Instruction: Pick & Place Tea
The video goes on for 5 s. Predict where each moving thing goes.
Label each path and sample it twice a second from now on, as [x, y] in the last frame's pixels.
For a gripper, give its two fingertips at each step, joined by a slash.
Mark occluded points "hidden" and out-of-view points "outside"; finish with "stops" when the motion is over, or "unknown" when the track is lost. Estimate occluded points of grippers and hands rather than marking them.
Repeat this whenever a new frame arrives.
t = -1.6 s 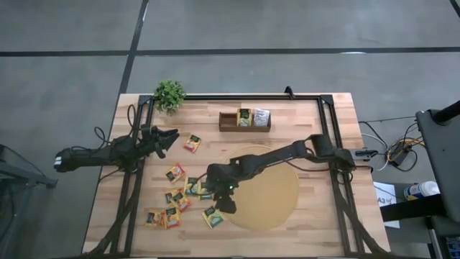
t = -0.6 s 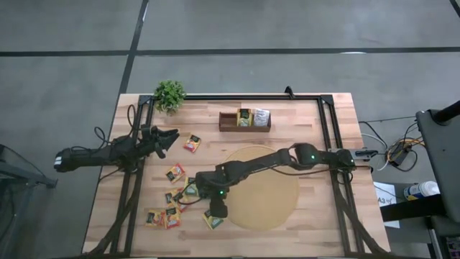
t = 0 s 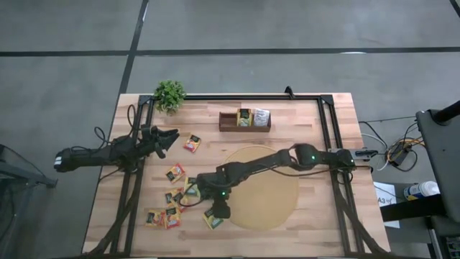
yellow-green tea bag: [213, 219] [213, 219] [213, 219] [212, 216] [207, 193] [220, 168] [233, 142] [247, 117] stops
robot's right gripper: [216, 213]/[215, 205] [214, 212]/[214, 206] [215, 210]/[215, 207] [212, 206]/[212, 206] [212, 186]/[212, 186] [234, 143]/[234, 143] [252, 117]/[252, 117] [252, 110]/[252, 110] [247, 111]/[247, 111] stops

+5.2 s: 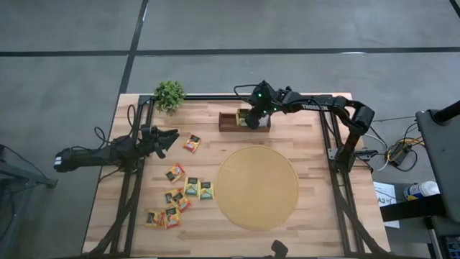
robot's left gripper: [177, 131]/[179, 135] [177, 131]/[179, 135] [177, 131]/[179, 135] [177, 131]/[179, 135] [177, 131]/[179, 134] [178, 132]/[178, 133] [178, 132]/[178, 133] [178, 132]/[178, 133] [179, 134]/[178, 134] [177, 133]/[175, 131] [179, 140]/[177, 141]
robot's right gripper: [248, 114]/[248, 114] [250, 118]/[251, 117] [252, 119]/[255, 112] [255, 108]/[259, 101] [266, 112]/[269, 104] [287, 130]/[286, 121] [299, 147]/[295, 137] [300, 154]/[297, 144] [293, 163]/[290, 154] stops

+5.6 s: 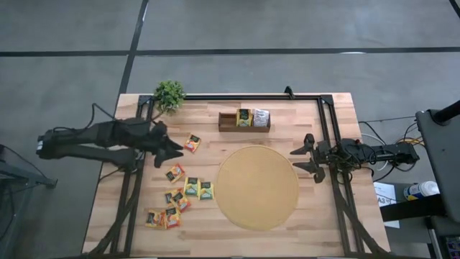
robot's left gripper: [185, 149]/[186, 154] [193, 168]/[193, 174] [195, 171]/[195, 177] [195, 177]/[195, 183] [195, 178]/[196, 184] [198, 171]/[198, 177] [195, 177]/[195, 183] [195, 179]/[195, 185] [196, 182]/[196, 182] [197, 175]/[197, 175] [203, 163]/[203, 163]

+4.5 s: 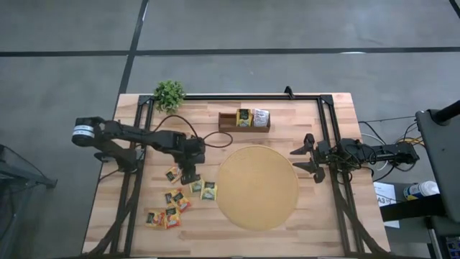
yellow-green tea bag: [197, 184] [197, 180] [197, 180] [197, 180] [197, 180] [197, 179] [204, 180] [204, 180] [200, 179] [196, 176] [193, 173]
robot's left gripper: [197, 175]/[197, 175] [203, 163]/[203, 163] [204, 165]/[204, 165] [206, 167]/[206, 175] [201, 173]/[202, 181] [200, 176]/[201, 184] [203, 178]/[204, 185] [204, 181]/[204, 181] [199, 180]/[199, 183] [192, 172]/[193, 179] [191, 171]/[192, 181]

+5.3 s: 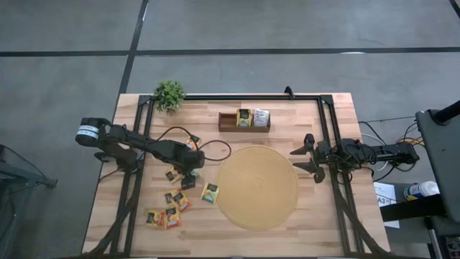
robot's left gripper: [191, 170]/[193, 181] [191, 167]/[194, 176] [197, 168]/[197, 169] [210, 150]/[210, 151] [223, 130]/[223, 131] [243, 121]/[243, 122] [246, 117]/[246, 118] [248, 115]/[248, 116] [247, 113]/[247, 116] [245, 111]/[245, 119] [244, 109]/[245, 118]

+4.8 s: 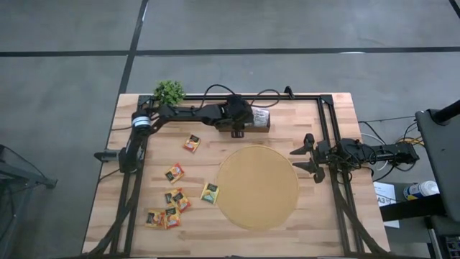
robot's left gripper: [243, 108]/[244, 117] [244, 109]/[245, 118] [245, 104]/[247, 114] [238, 105]/[242, 112] [232, 104]/[236, 106] [226, 111]/[230, 114] [229, 114]/[233, 116] [232, 116]/[233, 116] [234, 113]/[234, 113] stops

